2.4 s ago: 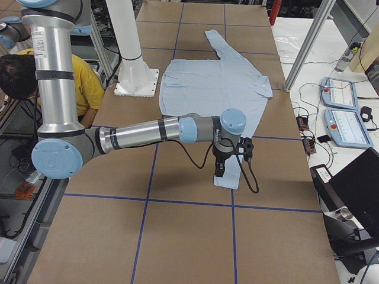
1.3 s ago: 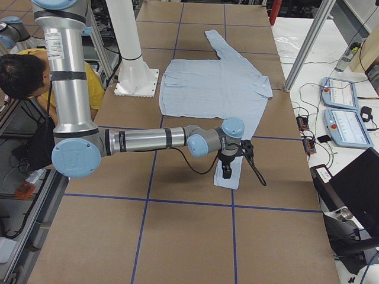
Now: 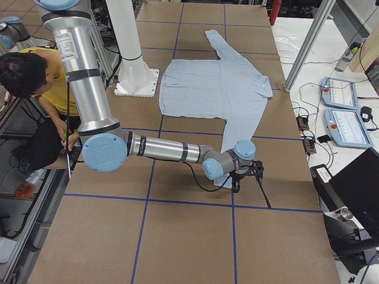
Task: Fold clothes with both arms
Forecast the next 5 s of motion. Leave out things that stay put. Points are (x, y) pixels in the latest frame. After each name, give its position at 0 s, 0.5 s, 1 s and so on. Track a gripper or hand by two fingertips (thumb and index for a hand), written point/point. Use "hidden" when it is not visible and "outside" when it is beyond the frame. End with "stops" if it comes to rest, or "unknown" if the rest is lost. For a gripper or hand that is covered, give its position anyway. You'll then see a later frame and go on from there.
light blue long-sleeved shirt: (219, 93) (219, 93) (219, 93) (219, 93) (219, 93) (219, 92) (218, 89) (216, 87) stops
green-handled reacher stick: (67, 151) (68, 150) (69, 148) (64, 150) (59, 152) (61, 152) (65, 151) (57, 155) (62, 153) (67, 151) (60, 154)
hand on the left: (69, 133)/(65, 140) (69, 133)/(65, 141) (70, 133)/(66, 141) (65, 133)/(61, 140) (60, 132)/(55, 140) (63, 133)/(57, 141) (67, 134)/(62, 142) (55, 134)/(51, 143) (63, 136)/(58, 144) (70, 137)/(65, 145) (61, 135)/(56, 144)
hand on the right: (66, 144)/(67, 150) (67, 144)/(67, 151) (67, 145)/(67, 151) (62, 145)/(63, 151) (56, 145)/(58, 151) (58, 146)/(60, 152) (62, 148)/(64, 154) (52, 148)/(55, 154) (59, 150)/(61, 156) (64, 152)/(67, 157) (57, 150)/(59, 156)
robot's left gripper: outside outside outside outside outside outside outside outside outside outside (223, 1)/(221, 6)
robot's right gripper: (234, 176)/(234, 190) (235, 178)/(235, 191) (234, 182)/(234, 192) (234, 186)/(234, 188) (236, 179)/(236, 179) (239, 140)/(239, 140) (239, 103)/(239, 104) (246, 76)/(246, 76) (244, 67)/(244, 67) (239, 63)/(237, 67) (238, 51)/(231, 61)

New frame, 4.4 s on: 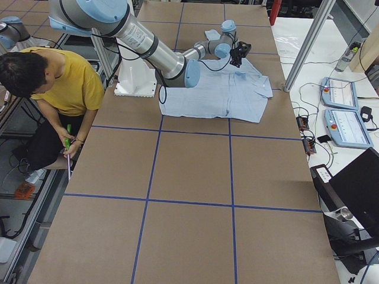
green-handled reacher stick: (68, 151) (61, 153) (59, 154) (68, 151) (65, 152) (65, 155) (66, 157) stops
hand on the left: (72, 137)/(66, 146) (62, 135)/(57, 145) (60, 134)/(55, 144) (70, 135)/(66, 144) (66, 129)/(62, 138) (67, 131)/(62, 140) (68, 134)/(63, 143) (70, 138)/(64, 145) stops
hand on the right: (66, 152)/(68, 157) (58, 150)/(61, 156) (56, 150)/(59, 156) (65, 151)/(68, 157) (61, 148)/(65, 156) (61, 148)/(65, 156) (61, 149)/(66, 157) (62, 151)/(67, 159) stops
robot's left gripper: outside outside/(222, 4) (219, 11)/(218, 15) (216, 20)/(214, 24) (213, 25)/(211, 29) (212, 28)/(211, 31) (214, 29)/(212, 32) (214, 29)/(212, 32) (213, 30)/(212, 33) (213, 32)/(213, 32) (216, 31)/(216, 31)
robot's right gripper: (240, 65)/(239, 67) (238, 53)/(232, 62) (237, 49)/(230, 60) (237, 50)/(231, 61) (237, 52)/(230, 63) (235, 55)/(229, 66) stops

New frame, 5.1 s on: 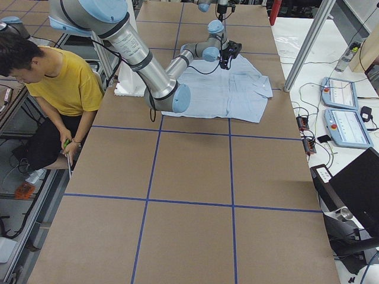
green-handled reacher stick: (68, 157) (68, 158) (67, 159) (67, 161) (67, 161) (67, 161) (67, 162) stops
hand on the left: (70, 140)/(65, 147) (70, 140)/(64, 147) (69, 141)/(64, 147) (68, 141)/(63, 147) (67, 141)/(63, 147) (67, 143)/(63, 149) (67, 147)/(64, 153) (66, 150)/(64, 157) stops
robot's left gripper: (219, 31)/(219, 31) (226, 42)/(226, 42) (221, 63)/(221, 63) (227, 74)/(227, 74) (233, 76)/(233, 76) (230, 80)/(232, 80) (225, 76)/(231, 76) (218, 65)/(222, 65) (216, 62)/(218, 61) stops
robot's right gripper: (234, 59)/(228, 70) (233, 80)/(228, 93) (222, 98)/(216, 111) (211, 105)/(204, 119) (211, 107)/(204, 120) (211, 107)/(205, 121) (207, 107)/(201, 120) (191, 102)/(183, 114) (172, 101)/(164, 110) (168, 108)/(161, 117) (168, 111)/(162, 118)

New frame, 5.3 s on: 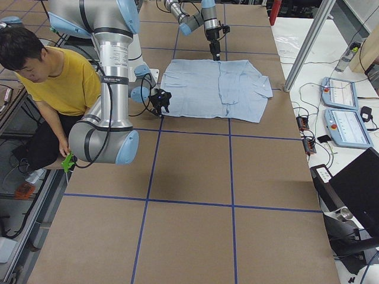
robot's left gripper: (216, 62)/(218, 62) (215, 62)/(218, 62) (214, 61)/(217, 61) (194, 57)/(197, 59) (182, 53)/(184, 57) (178, 56)/(180, 60) (175, 58)/(177, 62) (173, 59)/(174, 64) (173, 61)/(173, 63) (172, 61)/(172, 61) (172, 50)/(172, 50)
robot's right gripper: (168, 113)/(163, 118) (168, 114)/(165, 116) (168, 114)/(168, 114) (170, 113)/(170, 114) (170, 114)/(170, 114) (170, 115)/(170, 115) (170, 115)/(170, 115) (170, 116)/(169, 116) (169, 116)/(169, 116) (170, 112)/(170, 112) (173, 101)/(173, 101)

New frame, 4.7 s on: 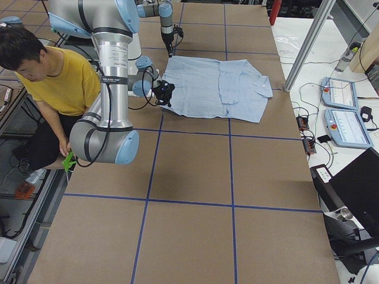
light blue long-sleeved shirt: (215, 88) (219, 87) (223, 86) (227, 86) (232, 87) (237, 88) stops
robot's left gripper: (171, 58)/(171, 58) (176, 44)/(176, 44) (192, 37)/(192, 37) (209, 38)/(209, 38) (226, 45)/(226, 45) (238, 50)/(239, 50) (244, 55)/(244, 55) (245, 57)/(245, 57) (247, 58)/(247, 58) stops
robot's right gripper: (170, 107)/(170, 107) (178, 97)/(178, 97) (190, 93)/(190, 93) (204, 91)/(204, 91) (225, 98)/(225, 98) (245, 106)/(245, 106) (253, 112)/(253, 112) (254, 116)/(254, 116) (256, 116)/(255, 116) stops

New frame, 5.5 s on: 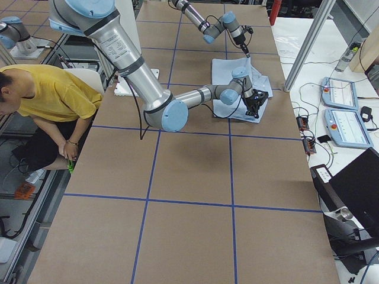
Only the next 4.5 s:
light blue long-sleeved shirt: (240, 90) (240, 90) (240, 91) (240, 91) (240, 91) (240, 91) (239, 90) (228, 92) (205, 95) (183, 99)
hand on the right: (66, 154)/(70, 160) (66, 151)/(70, 157) (66, 147)/(69, 154) (64, 148)/(68, 154) (63, 148)/(67, 154) (63, 148)/(66, 154) (62, 147)/(66, 153) (63, 147)/(67, 153) (66, 148)/(69, 154) (68, 150)/(71, 154)
robot's left gripper: (249, 58)/(249, 58) (249, 57)/(249, 58) (251, 53)/(252, 55) (252, 51)/(253, 53) (251, 51)/(253, 53) (251, 50)/(253, 53) (252, 50)/(253, 52) (252, 49)/(253, 51) (240, 49)/(242, 49) (225, 47)/(227, 46)
robot's right gripper: (257, 118)/(257, 118) (258, 116)/(257, 119) (253, 106)/(246, 116) (229, 104)/(221, 115) (223, 107)/(215, 117) (221, 111)/(214, 119) (216, 114)/(215, 115) (199, 103)/(199, 103) (157, 93)/(157, 93) (139, 92)/(136, 93)

